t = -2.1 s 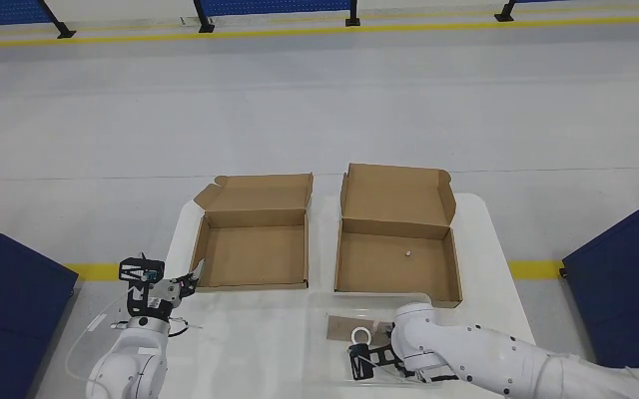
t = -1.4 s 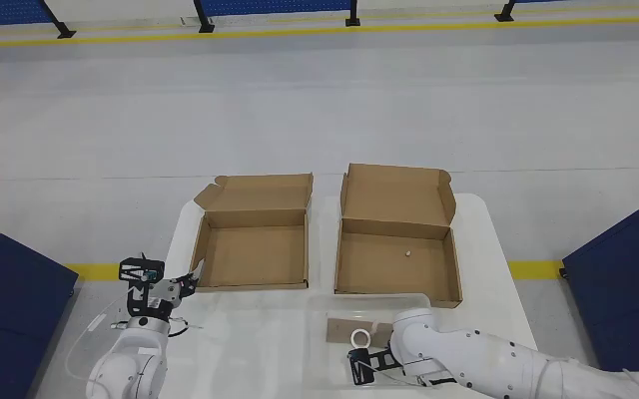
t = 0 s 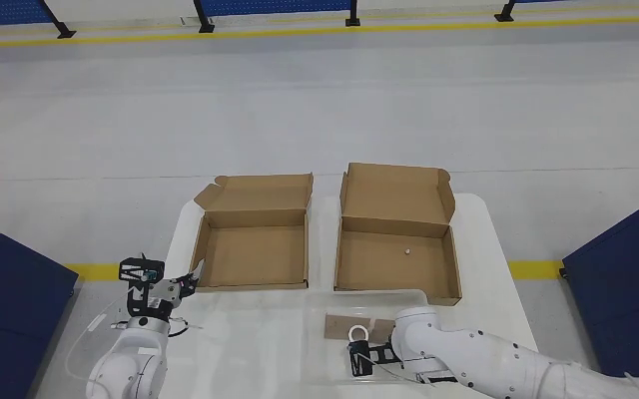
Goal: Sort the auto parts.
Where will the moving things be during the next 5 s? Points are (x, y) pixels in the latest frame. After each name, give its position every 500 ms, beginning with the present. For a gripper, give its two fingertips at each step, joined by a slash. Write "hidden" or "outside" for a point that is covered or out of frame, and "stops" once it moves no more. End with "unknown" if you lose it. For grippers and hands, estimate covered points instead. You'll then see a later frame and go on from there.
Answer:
robot's right gripper: (398, 352)/(396, 343) (396, 346)/(395, 338) (399, 348)/(398, 340) (397, 345)/(397, 337) (396, 343)/(395, 335) (403, 346)/(402, 338) (397, 351)/(394, 335) (395, 356)/(389, 325) (394, 356)/(387, 326) (392, 348)/(388, 333) (391, 343)/(390, 335)

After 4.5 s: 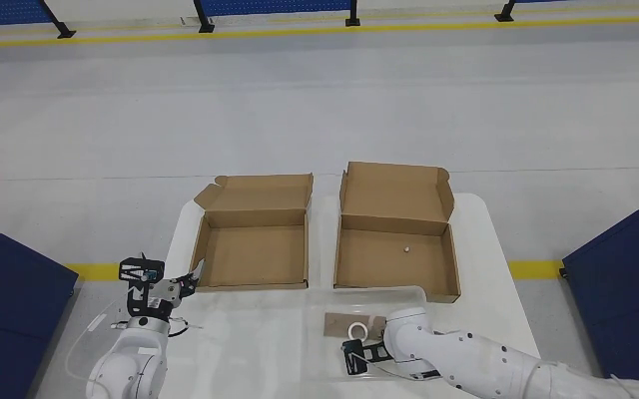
robot's right gripper: (392, 348)/(388, 333) (391, 343)/(390, 335) (395, 343)/(394, 335) (395, 347)/(393, 336) (392, 350)/(388, 326) (390, 348)/(384, 323) (386, 353)/(379, 324) (383, 345)/(380, 331) (386, 340)/(384, 332) stops

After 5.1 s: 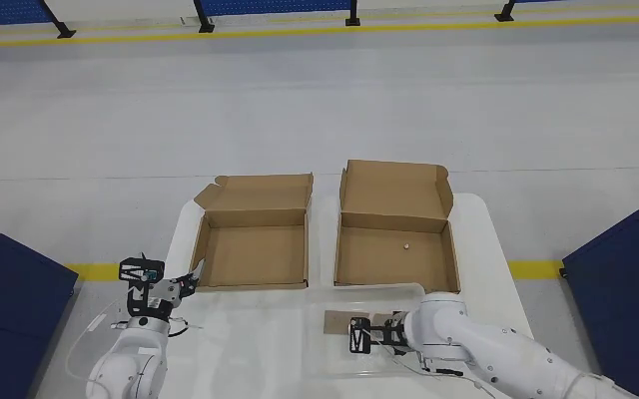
silver metal shaft part: hidden (384, 334) (393, 330) (389, 329) (379, 319) (384, 310) (384, 312) (406, 308) (428, 301) (451, 280) (474, 259)
robot's right gripper: (386, 338)/(386, 330) (380, 333)/(381, 326) (390, 333)/(390, 325) (387, 339)/(387, 332) (385, 319)/(383, 313) (393, 307)/(389, 301) (399, 310)/(391, 305) (399, 314)/(389, 309) (449, 299)/(431, 296) (478, 266)/(457, 266) (517, 234)/(495, 235)

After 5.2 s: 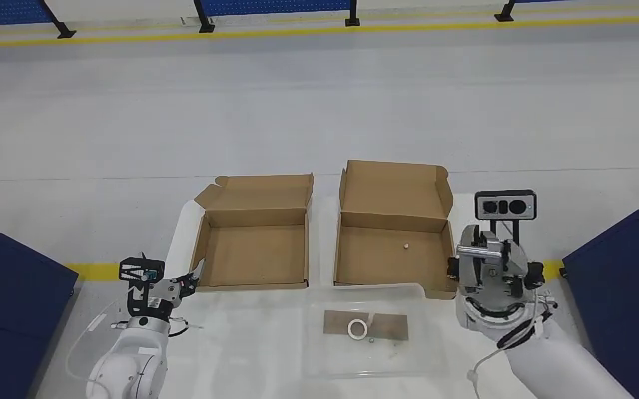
silver metal shaft part: (483, 250) (507, 252) (530, 253) (545, 254) (526, 251) (506, 248) (484, 251) (454, 257) (425, 272) (422, 280) (424, 271)
robot's right gripper: (503, 247)/(482, 247) (504, 261)/(481, 259) (592, 235)/(566, 233) (568, 250)/(542, 248) (550, 247)/(525, 245) (526, 244)/(501, 242) (525, 246)/(501, 243) (491, 249)/(470, 247) (429, 275)/(422, 272) (430, 281)/(425, 279) (425, 265)/(428, 264)

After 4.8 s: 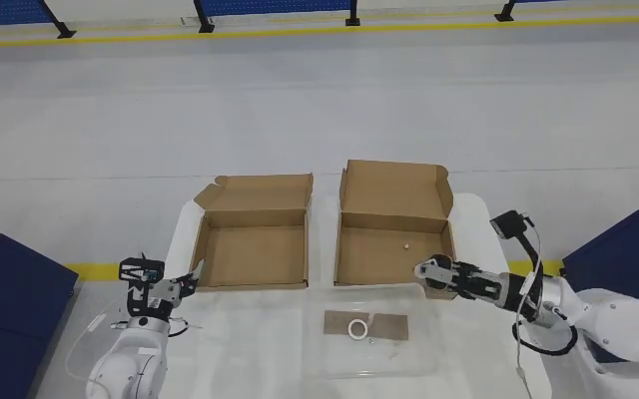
silver metal shaft part: (422, 273) (427, 268) (432, 262) (425, 250) hidden hidden hidden hidden hidden hidden (428, 263)
robot's right gripper: (422, 269)/(423, 268) (422, 265)/(426, 265) (426, 260)/(432, 260) (419, 249)/(425, 249) (416, 250)/(422, 250) (425, 261)/(432, 262) (425, 269)/(432, 269) (424, 270)/(431, 270) (418, 267)/(435, 268) (405, 256)/(453, 258) (390, 248)/(441, 245)

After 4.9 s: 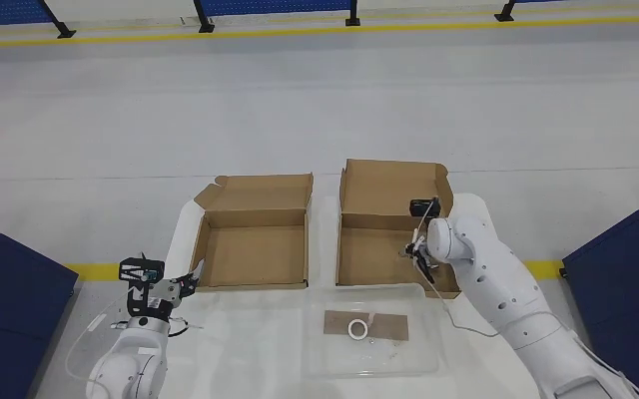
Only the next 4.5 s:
robot's right gripper: (397, 253)/(450, 254) (384, 254)/(431, 239) (381, 266)/(422, 241) (386, 291)/(415, 248) (377, 311)/(400, 259) (377, 328)/(396, 270) (373, 340)/(391, 282) (371, 354)/(388, 295) (364, 362)/(383, 305) (363, 364)/(382, 309)

